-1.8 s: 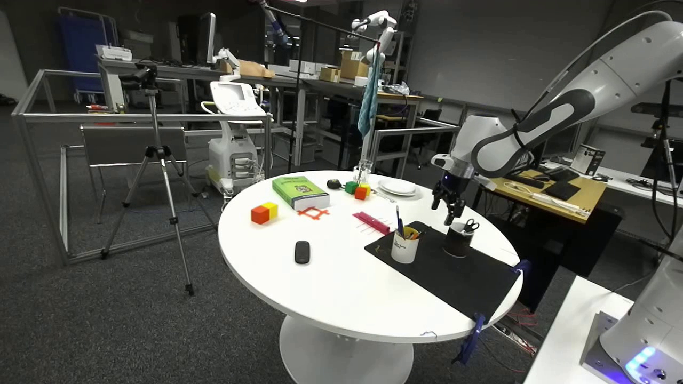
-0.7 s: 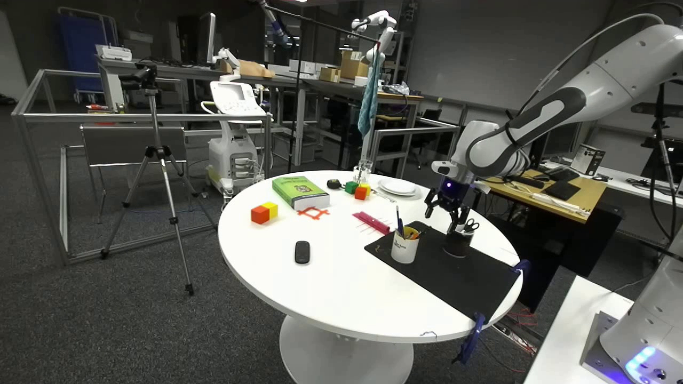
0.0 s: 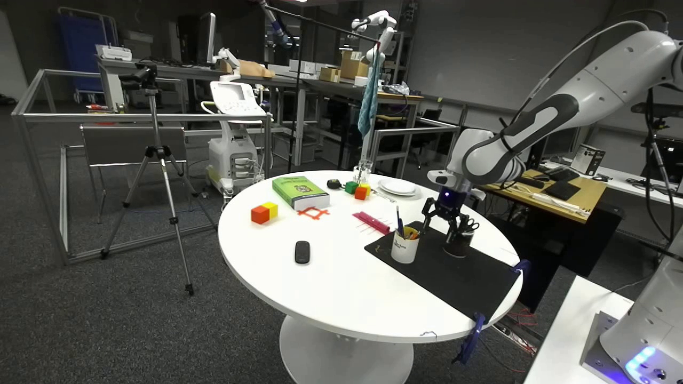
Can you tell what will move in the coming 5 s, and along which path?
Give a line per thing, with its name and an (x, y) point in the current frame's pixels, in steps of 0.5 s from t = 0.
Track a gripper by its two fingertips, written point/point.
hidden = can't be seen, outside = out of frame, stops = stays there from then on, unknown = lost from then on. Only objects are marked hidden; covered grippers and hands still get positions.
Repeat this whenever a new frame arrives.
gripper: (426, 229)/(447, 241) (430, 236)/(440, 242) (433, 237)/(433, 237) (432, 235)/(432, 235) (422, 225)/(432, 232) (415, 214)/(435, 229) (411, 208)/(430, 225) (415, 208)/(435, 223) (420, 214)/(443, 226) (415, 217)/(439, 229) (415, 220)/(439, 231)

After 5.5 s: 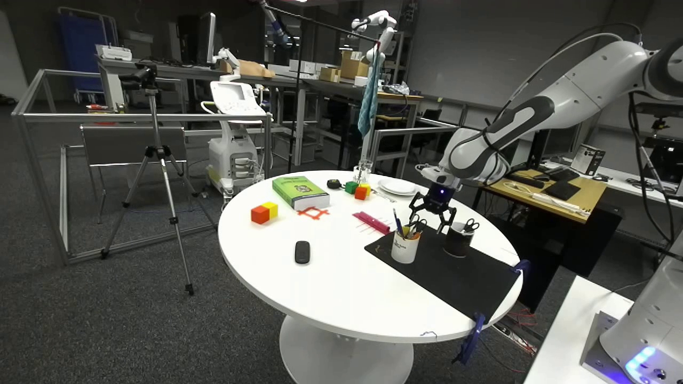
black-handled scissors: (409, 236) (409, 236) (409, 235) (409, 233) (408, 230) (407, 222) (406, 211) (406, 196) (411, 183) (424, 177) (440, 176)
gripper: (412, 222)/(436, 233) (409, 220)/(432, 231) (410, 222)/(424, 229) (413, 224)/(415, 225) (411, 222)/(414, 223) (409, 216)/(412, 217) (409, 203)/(411, 205) (410, 187)/(413, 189) (417, 174)/(419, 176) (430, 166)/(432, 168) (447, 166)/(449, 167)

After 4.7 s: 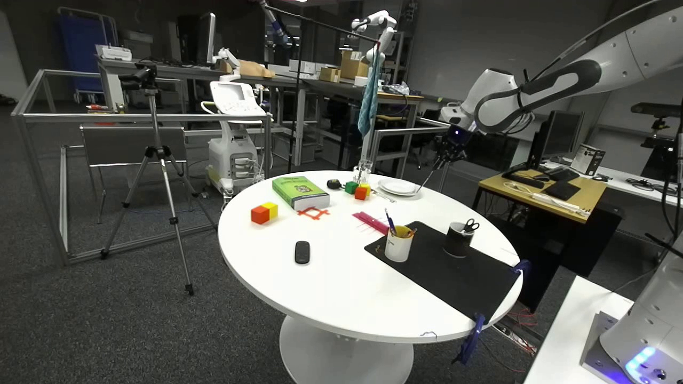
black-handled scissors: (429, 176) (445, 175) (462, 181) (473, 194) (477, 204) (473, 210) (465, 221) (462, 226) (460, 230) stops
gripper: (436, 166)/(438, 167) (453, 165)/(455, 166) (468, 171)/(470, 172) (477, 186)/(480, 187) (480, 194)/(483, 195) (477, 200)/(480, 202) (468, 210)/(470, 211) (466, 218)/(469, 219) (462, 217)/(475, 223) (456, 211)/(479, 220) (449, 205)/(471, 215)

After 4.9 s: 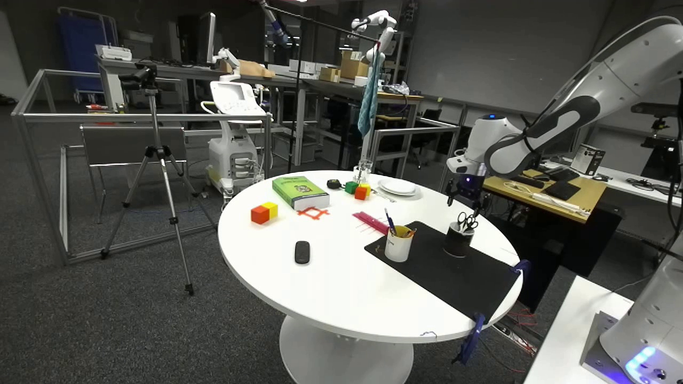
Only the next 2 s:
gripper: (450, 206)/(473, 216) (438, 196)/(460, 208) (427, 187)/(449, 201) (426, 185)/(444, 201) (425, 181)/(434, 197)

